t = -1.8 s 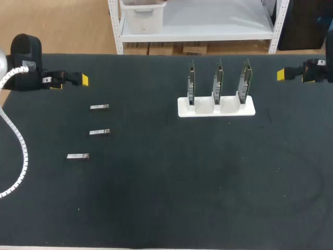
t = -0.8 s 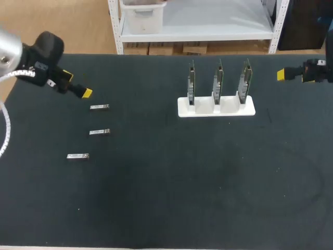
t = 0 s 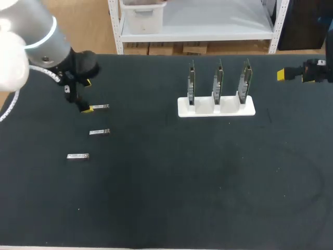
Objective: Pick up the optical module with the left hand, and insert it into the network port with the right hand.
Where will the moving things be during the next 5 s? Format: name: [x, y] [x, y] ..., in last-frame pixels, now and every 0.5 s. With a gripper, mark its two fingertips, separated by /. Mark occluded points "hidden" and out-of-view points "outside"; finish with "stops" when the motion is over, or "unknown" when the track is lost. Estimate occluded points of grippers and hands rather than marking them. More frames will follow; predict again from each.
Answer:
silver optical module: [99, 107] [99, 107] [99, 107] [99, 107] [102, 101] [114, 69] [130, 43] [150, 25] [177, 32] [192, 36] [193, 41]
robot's left gripper: [87, 86]/[89, 109] [90, 94]/[91, 114] [93, 98]/[94, 118] [95, 104]/[95, 114] [95, 105]/[96, 107] [110, 74]/[111, 76] [123, 43]/[124, 45] [149, 27]/[149, 29] [177, 39]/[177, 41] [195, 42]/[195, 45] [197, 45]/[197, 47]

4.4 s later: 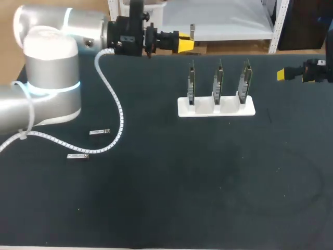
silver optical module: [192, 35] [192, 40] [193, 45] [193, 48] [194, 50] stops
robot's left gripper: [192, 42]/[192, 44] [196, 45]/[196, 47] [195, 49]/[195, 51] [194, 55]/[194, 57] [194, 58]/[194, 59] stops
robot's right gripper: [280, 78]/[303, 80] [280, 78]/[303, 80] [280, 78]/[303, 80] [280, 78]/[303, 80] [280, 78]/[303, 80] [280, 78]/[302, 79] [261, 65]/[281, 55] [232, 59]/[243, 41] [212, 60]/[215, 42] [202, 57]/[201, 43] [195, 58]/[195, 42]

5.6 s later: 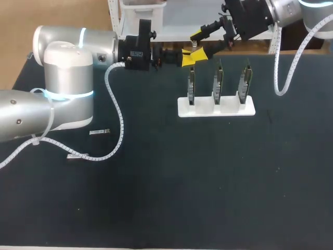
robot's left gripper: [194, 58]/[194, 59] [194, 58]/[194, 59] [194, 58]/[195, 60] [193, 55]/[195, 65] [175, 55]/[178, 72] [175, 64]/[176, 82] [175, 73]/[176, 91] [177, 76]/[177, 94] [180, 77]/[179, 95] stops
robot's right gripper: [193, 58]/[191, 42] [193, 55]/[191, 43] [193, 49]/[193, 47] [194, 48]/[193, 46] [195, 47]/[195, 45] [196, 48]/[195, 46] [196, 48]/[195, 45] [196, 48]/[195, 46] [196, 48]/[196, 46] [197, 52]/[196, 49] [193, 53]/[192, 50]

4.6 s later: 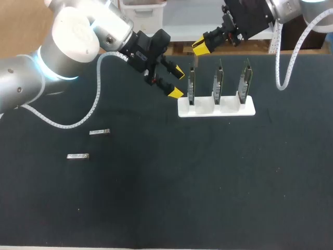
silver optical module: [196, 57] [193, 59] [192, 61] [192, 62] [192, 64] [192, 64] [192, 65] [192, 67] [192, 69] [192, 71] [192, 72]
robot's right gripper: [196, 52]/[195, 49] [192, 53]/[192, 51] [190, 56]/[190, 53] [190, 59]/[190, 56] [190, 61]/[189, 53] [192, 60]/[191, 49] [190, 59]/[190, 59] [189, 61]/[189, 61] [190, 64]/[190, 64] [190, 63]/[190, 63] [192, 53]/[192, 53]

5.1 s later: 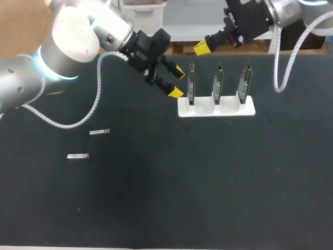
robot's left gripper: [182, 77]/[180, 95] [182, 77]/[180, 95] [182, 77]/[180, 95] [182, 77]/[180, 95] [182, 77]/[180, 95] [181, 76]/[179, 94] [165, 74]/[162, 94] [124, 86]/[124, 107] [103, 103]/[104, 128] [92, 113]/[93, 138] [89, 119]/[91, 142]
robot's right gripper: [196, 52]/[196, 52] [215, 53]/[215, 53] [229, 57]/[229, 57] [230, 60]/[230, 60] [230, 60]/[230, 58] [232, 65]/[228, 54] stops

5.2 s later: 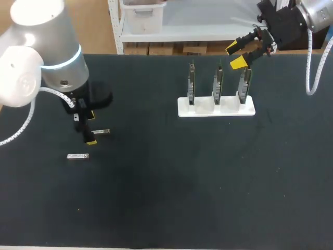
silver optical module: [99, 132] [99, 132] [100, 132] [101, 132] [113, 106] [131, 59] [157, 23] [187, 19] [211, 29] [220, 36] [223, 43]
robot's left gripper: [90, 119]/[92, 142] [92, 123]/[94, 146] [91, 129]/[93, 144] [92, 134]/[93, 137] [104, 117]/[105, 120] [121, 62]/[123, 65] [153, 26]/[155, 28] [188, 28]/[189, 31] [211, 33]/[212, 37] [219, 43]/[219, 46] [222, 49]/[223, 52]

